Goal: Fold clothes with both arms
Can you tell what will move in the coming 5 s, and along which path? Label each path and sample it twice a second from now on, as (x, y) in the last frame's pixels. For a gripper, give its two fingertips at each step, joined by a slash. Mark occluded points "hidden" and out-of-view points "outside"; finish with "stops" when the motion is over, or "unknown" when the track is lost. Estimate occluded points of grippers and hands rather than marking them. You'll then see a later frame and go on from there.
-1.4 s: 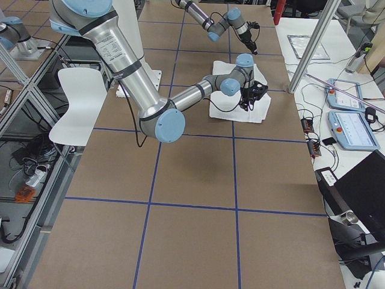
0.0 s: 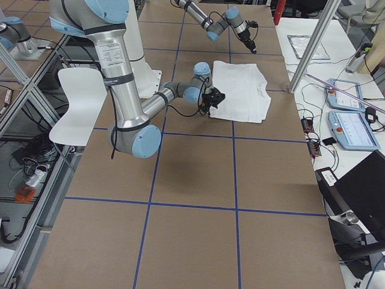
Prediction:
white shirt: (239, 93) (239, 93) (239, 93) (239, 92) (228, 94) (210, 98) (192, 102) (191, 102) (191, 102) (192, 102) (202, 96)
robot's left gripper: (254, 53)/(256, 54) (254, 53)/(256, 54) (254, 53)/(256, 54) (254, 53)/(256, 54) (247, 51)/(249, 52) (225, 50)/(227, 49) (208, 57)/(211, 57) (197, 67)/(201, 68) (195, 70)/(199, 70) (197, 70)/(200, 71) (213, 67)/(213, 67)
robot's right gripper: (216, 108)/(210, 114) (216, 112)/(209, 117) (213, 115)/(212, 116) (210, 111)/(210, 111) (182, 101)/(182, 101) (153, 96)/(152, 96) (152, 95)/(145, 98) (180, 86)/(168, 92) (191, 84)/(178, 91) stops

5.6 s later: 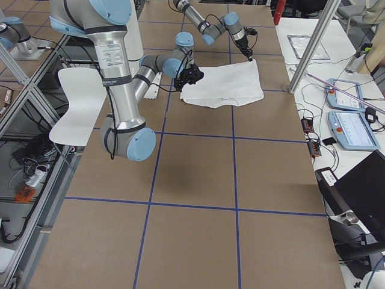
robot's left gripper: (251, 61)/(251, 61) (255, 62)/(258, 62) (253, 58)/(256, 59) (252, 56)/(255, 57) (252, 56)/(255, 57) (252, 56)/(255, 56) (252, 56)/(255, 56) (241, 54)/(244, 55) (208, 58)/(211, 58) (193, 64)/(196, 65) (187, 66)/(190, 67)
robot's right gripper: (194, 84)/(181, 91) (199, 78)/(187, 86) (193, 81)/(182, 89) (192, 88)/(181, 95) (193, 91)/(183, 98) (192, 93)/(183, 99) (189, 95)/(186, 97) (187, 93)/(186, 93) (183, 91)/(183, 92) stops

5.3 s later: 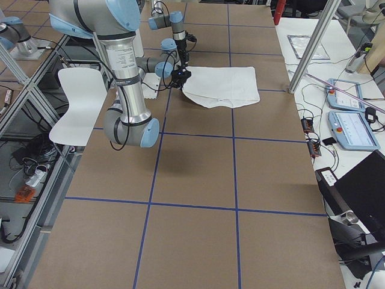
white shirt: (220, 86) (220, 86) (220, 86) (218, 86) (215, 86) (211, 86) (213, 86) (217, 86) (222, 87) (226, 87) (227, 86)
robot's left gripper: (184, 66)/(187, 67) (180, 67)/(182, 69) (180, 68)/(181, 69) (178, 67)/(179, 67) (167, 63)/(167, 63) (170, 58)/(170, 58) (186, 55)/(186, 55) (208, 53)/(208, 53) (224, 56)/(224, 56) (238, 60)/(238, 60) (246, 51)/(249, 53)
robot's right gripper: (183, 90)/(182, 90) (183, 90)/(182, 90) (183, 90)/(182, 90) (181, 90)/(180, 90) (171, 90)/(171, 90) (174, 86)/(173, 86) (195, 83)/(195, 83) (220, 80)/(220, 81) (237, 78)/(237, 79) (246, 87)/(244, 88) (264, 95)/(259, 103)

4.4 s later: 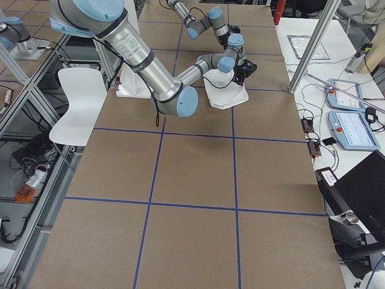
robot's left gripper: (236, 61)/(236, 61) (245, 52)/(248, 54) (249, 41)/(250, 44) (250, 17)/(248, 23) (246, 4)/(242, 10) outside/(237, 3) outside/(229, 4) outside outside stops
robot's right gripper: (244, 86)/(243, 87) (262, 93)/(257, 100) (272, 112)/(266, 124) (273, 147)/(271, 163) (258, 164)/(261, 183) (248, 166)/(250, 186) (235, 171)/(237, 190) (222, 174)/(222, 194) (226, 163)/(227, 183) (227, 156)/(229, 176) (226, 150)/(229, 170)

